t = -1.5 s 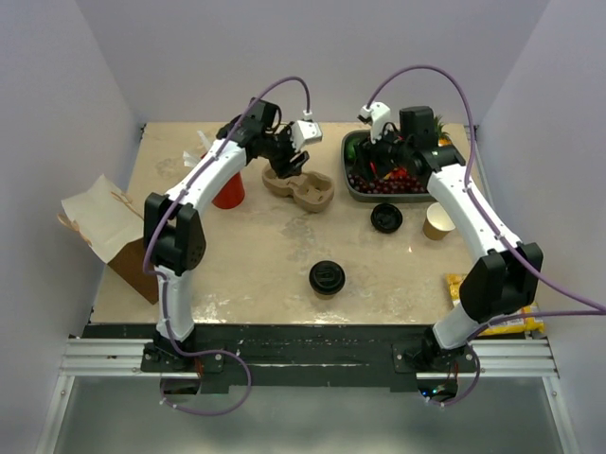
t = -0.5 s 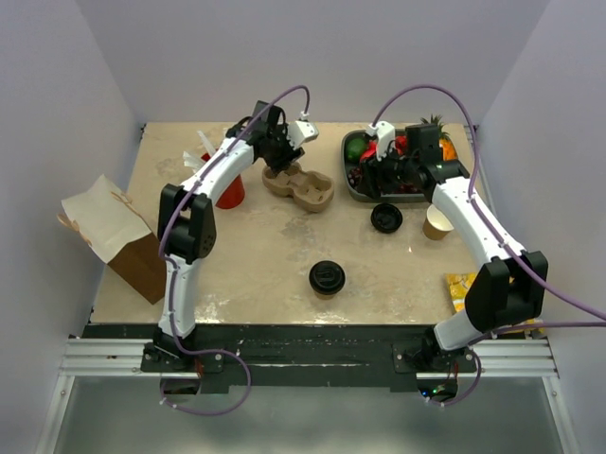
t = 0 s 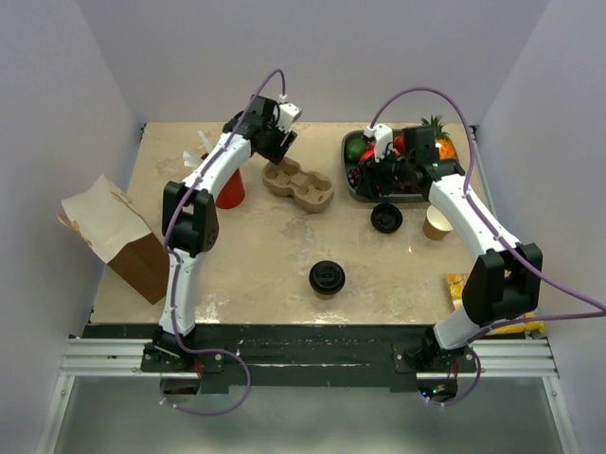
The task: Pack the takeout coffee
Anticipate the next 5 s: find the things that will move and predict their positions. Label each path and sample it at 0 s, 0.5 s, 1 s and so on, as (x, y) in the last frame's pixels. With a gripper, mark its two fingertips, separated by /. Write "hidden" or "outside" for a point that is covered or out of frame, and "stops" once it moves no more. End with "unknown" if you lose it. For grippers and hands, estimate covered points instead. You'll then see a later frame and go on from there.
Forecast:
robot's left gripper: (266, 147)/(281, 158) (266, 165)/(279, 172) (261, 177)/(276, 184) (276, 168)/(284, 183) (293, 168)/(291, 182) (299, 172)/(297, 186) (301, 174)/(299, 187) (302, 175)/(299, 188) (302, 179)/(299, 191) (302, 179)/(300, 190) (304, 176)/(303, 186)
robot's right gripper: (357, 192)/(370, 182) (357, 192)/(370, 182) (356, 193)/(370, 183) (355, 194)/(369, 185) (355, 196)/(368, 186) (356, 199)/(369, 190) (356, 201)/(369, 192) (356, 202)/(369, 193) stops

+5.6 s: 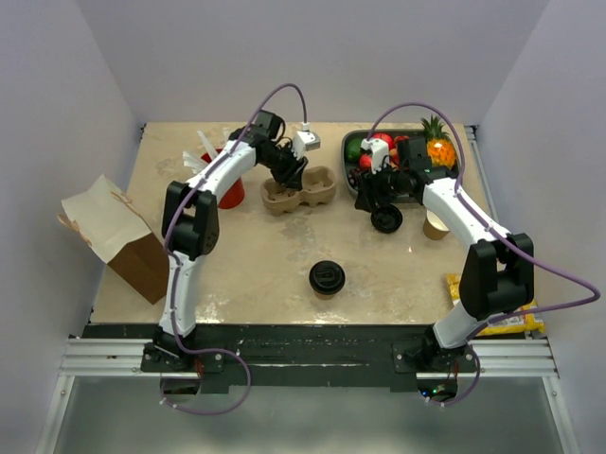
cardboard cup carrier: (298, 189) (290, 154) (287, 185) (286, 219) (317, 231) (325, 231) stops
robot's left gripper: (297, 181)/(301, 187) (287, 151)/(294, 156) (288, 171)/(293, 179) (273, 223)/(276, 232) (316, 226)/(317, 234) (323, 207)/(326, 223) (220, 93)/(246, 118) (56, 118)/(111, 124) outside/(47, 99) outside/(60, 104) outside/(64, 110)
robot's right gripper: (356, 206)/(369, 197) (355, 205)/(369, 197) (356, 194)/(370, 186) (357, 183)/(372, 175) (366, 180)/(382, 172) (370, 181)/(387, 172) (339, 152)/(354, 142) (219, 194)/(231, 174) (138, 236)/(159, 215) (135, 221)/(157, 204) (133, 229)/(143, 221)

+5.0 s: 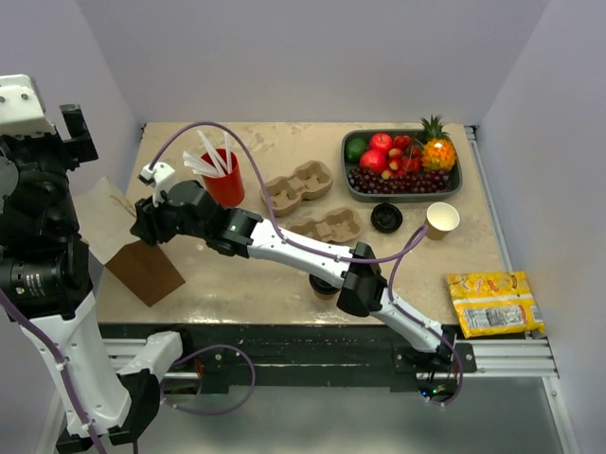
brown paper bag: (121, 242) (125, 245) (166, 223) (207, 202) (237, 165) (280, 115) (354, 78) (386, 77) (404, 77) (401, 81) (403, 82)
robot's left gripper: outside/(64, 110) (0, 123)/(68, 114) (36, 123)/(100, 123) (154, 142)/(192, 173) (199, 175)/(216, 212) (200, 173)/(217, 207) (286, 184)/(291, 208) (315, 187)/(321, 204) (326, 215)/(331, 228) (325, 221)/(330, 233) (324, 226)/(327, 235)
robot's right gripper: (132, 230)/(143, 221) (143, 218)/(143, 218) (174, 213)/(174, 213) (214, 206)/(214, 206) (252, 131)/(252, 131) (298, 89)/(298, 89) (383, 54)/(383, 54) (423, 52)/(423, 52) (444, 51)/(444, 51) stops

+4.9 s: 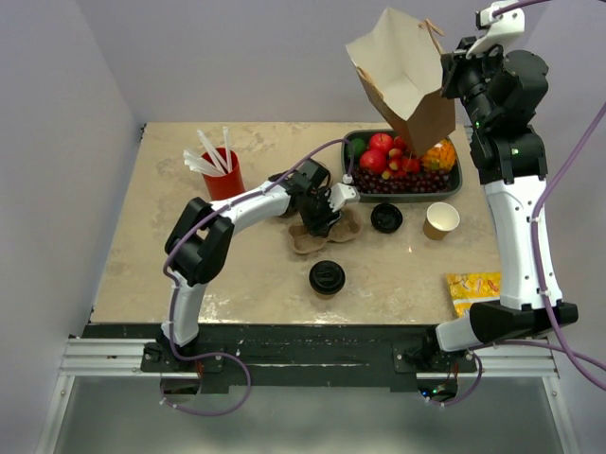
brown paper bag: (403, 81) (395, 88) (352, 108) (268, 153) (267, 207) (259, 222) stops
cardboard cup carrier: (325, 231) (317, 224) (266, 202) (182, 194) (134, 176) (194, 177) (215, 189) (235, 202) (248, 217) (254, 219) (252, 223)
robot's left gripper: (323, 225)/(327, 235) (323, 225)/(327, 234) (254, 196)/(260, 206) (175, 193)/(186, 202) (120, 176)/(136, 182) (185, 174)/(196, 185) (203, 173)/(212, 187) (226, 194)/(231, 210) (241, 208)/(244, 224) (255, 213)/(256, 227) (252, 215)/(252, 230)
robot's right gripper: (446, 55)/(446, 55) (441, 60)/(441, 60) (386, 76)/(386, 76) (301, 113)/(301, 113) (282, 170)/(282, 170) (276, 190)/(276, 190) (278, 187)/(278, 187) (274, 188)/(274, 188) (271, 191)/(271, 191) (272, 191)/(272, 191) (277, 193)/(277, 193)

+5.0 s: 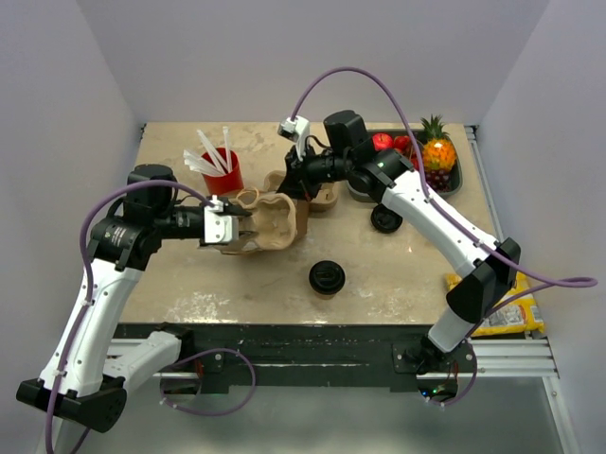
robot's left gripper: (251, 215)/(252, 229) (253, 212)/(254, 226) (258, 210)/(259, 224) (252, 217)/(254, 231) (247, 219)/(248, 232) (249, 214)/(249, 227) (247, 212)/(245, 225) (244, 209)/(241, 221) (252, 213)/(249, 226) (261, 217)/(258, 230) (263, 209)/(263, 223)

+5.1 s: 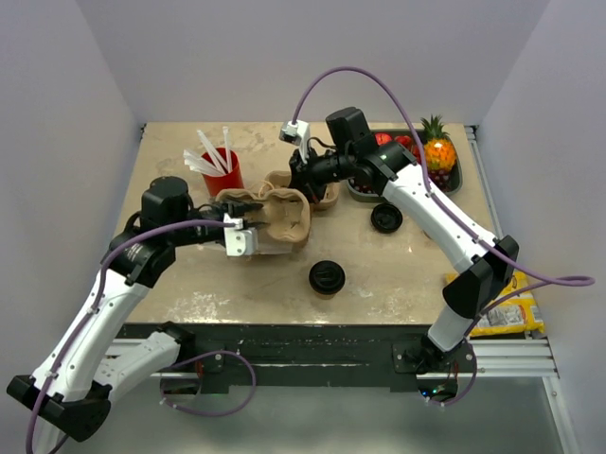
brown paper bag: (258, 222) (262, 230) (265, 235) (262, 241) (262, 242) (262, 240) (262, 239) (261, 235) (260, 231) stops
cardboard cup carrier: (262, 216) (265, 224) (268, 235) (264, 238) (262, 238) (264, 236) (263, 235) (259, 232) (258, 229) stops
robot's left gripper: (263, 207)/(264, 221) (266, 214)/(267, 228) (268, 227)/(270, 240) (263, 234)/(266, 247) (260, 234)/(263, 247) (262, 232)/(264, 245) (259, 230)/(262, 243) (256, 230)/(259, 243) (261, 220)/(263, 233) (264, 221)/(265, 233) (255, 219)/(257, 231)
robot's right gripper: (283, 201)/(283, 201) (284, 202)/(284, 202) (287, 207)/(287, 207) (293, 218)/(293, 218) (291, 213)/(291, 212) (286, 214)/(293, 198) (300, 211)/(310, 193) (312, 215)/(321, 197) (308, 214)/(315, 195) (305, 212)/(312, 195) (296, 208)/(305, 189)

